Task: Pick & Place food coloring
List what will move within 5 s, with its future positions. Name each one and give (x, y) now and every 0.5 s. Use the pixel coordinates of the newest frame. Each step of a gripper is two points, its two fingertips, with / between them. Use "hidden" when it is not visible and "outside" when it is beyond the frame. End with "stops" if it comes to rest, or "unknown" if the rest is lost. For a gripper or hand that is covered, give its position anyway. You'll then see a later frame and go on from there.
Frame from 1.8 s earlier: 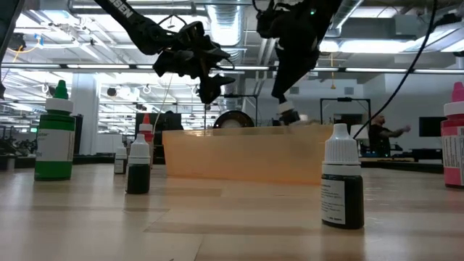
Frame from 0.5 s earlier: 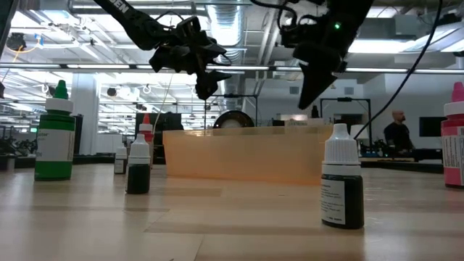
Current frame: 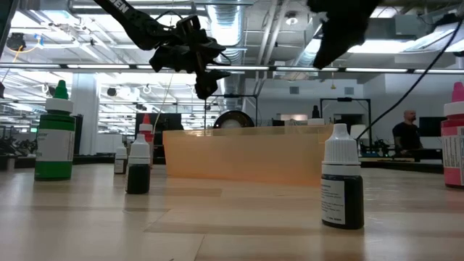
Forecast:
robot's left gripper: (230, 72)/(225, 49) (224, 54)/(218, 28) (191, 43)/(196, 24) (184, 64)/(190, 46) (150, 93)/(155, 76) (151, 90)/(155, 71) (148, 94)/(153, 77) (144, 100)/(151, 83) (133, 113)/(142, 105) (137, 130)/(147, 127) (146, 140)/(157, 138)
robot's right gripper: (319, 66)/(320, 67) (352, 44)/(354, 45) (374, 30)/(374, 31) (415, 44)/(414, 47) (405, 43)/(406, 46) (403, 44)/(404, 47) (403, 44)/(404, 47) (404, 45)/(404, 48) (402, 51)/(404, 54) (394, 57)/(396, 59) (395, 58)/(397, 60)

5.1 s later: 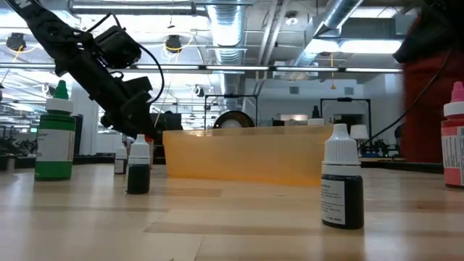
red food coloring bottle: (146, 143) (153, 134) (161, 126) (193, 43) hidden hidden hidden (200, 41) (207, 59) (225, 91) (229, 117)
robot's left gripper: (147, 141)/(158, 139) (150, 141)/(156, 140) (168, 121)/(173, 118) (207, 42)/(208, 30) outside outside outside (208, 38)/(210, 22) (208, 60)/(214, 50) (235, 89)/(242, 86) (231, 113)/(240, 113)

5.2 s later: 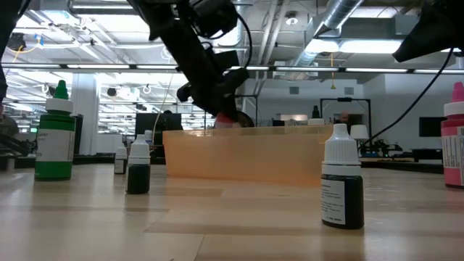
red food coloring bottle: (226, 125) (224, 135) (223, 142) stops
robot's left gripper: (228, 121)/(237, 121) (228, 129)/(237, 129) (229, 137)/(238, 138) (228, 137)/(237, 139) (227, 136)/(239, 138) (219, 77)/(234, 71) (155, 49)/(175, 32) (75, 58)/(104, 53) (58, 84)/(83, 91) (46, 96)/(73, 103) (40, 111)/(68, 118)

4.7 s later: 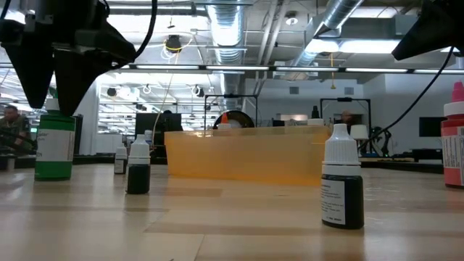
green food coloring bottle: (56, 133) (51, 133) (49, 133) (46, 133) (47, 133) (48, 128) (100, 93) (175, 53) (200, 56) (226, 59) (241, 76)
robot's left gripper: (32, 106)/(60, 115) (43, 113)/(70, 120) (42, 112)/(69, 120) (33, 109)/(59, 118) (34, 110)/(52, 118) (35, 109)/(48, 115) (66, 79)/(74, 80) (183, 27)/(182, 15) (198, 20)/(195, 9) (229, 37)/(236, 30) (236, 68)/(244, 63)

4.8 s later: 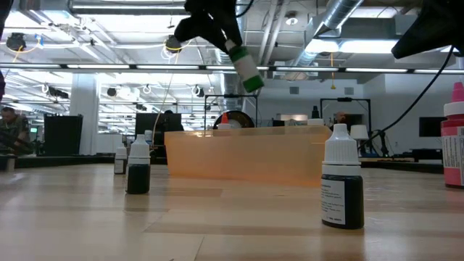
green food coloring bottle: (241, 61) (241, 100) (242, 125) (242, 130) (244, 138) (245, 143) (246, 143) stops
robot's left gripper: (233, 54)/(240, 47) (235, 91)/(243, 87) (235, 114)/(242, 113) (234, 116)/(242, 114) (238, 127)/(246, 126) (240, 127)/(248, 126) (239, 128)/(247, 127) (239, 128)/(247, 127) (234, 115)/(247, 112) (232, 79)/(243, 75) (239, 78)/(250, 74)
robot's right gripper: (394, 54)/(395, 57) (393, 53)/(395, 56) (393, 53)/(395, 56) (393, 53)/(394, 56) (393, 52)/(394, 55) (393, 52)/(394, 55) (393, 52)/(394, 55) (393, 52)/(394, 55) (393, 52)/(395, 55) (405, 59)/(406, 62) (423, 50)/(422, 53)

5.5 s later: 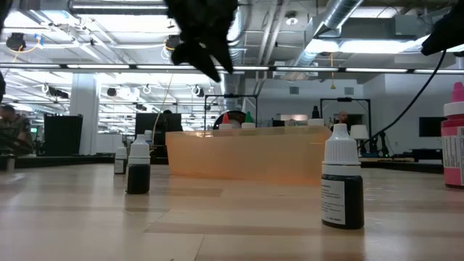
pink food coloring bottle: (459, 138) (459, 138) (459, 138) (459, 138) (459, 138) (459, 138) (458, 138) (454, 133) (427, 93) (369, 12) hidden
robot's left gripper: (219, 82)/(231, 74) (168, 74)/(175, 62) (138, 55)/(144, 42) (128, 51)/(135, 39) (126, 47)/(131, 34) (121, 53)/(126, 41) (119, 55)/(124, 43) (119, 55)/(124, 43) (120, 54)/(125, 41) stops
robot's right gripper: (427, 50)/(426, 54) (458, 70)/(454, 73) outside/(459, 78) outside/(453, 84) outside/(458, 116) outside/(444, 134) outside/(448, 134) outside/(453, 134) (433, 92)/(420, 101) outside/(375, 2) outside

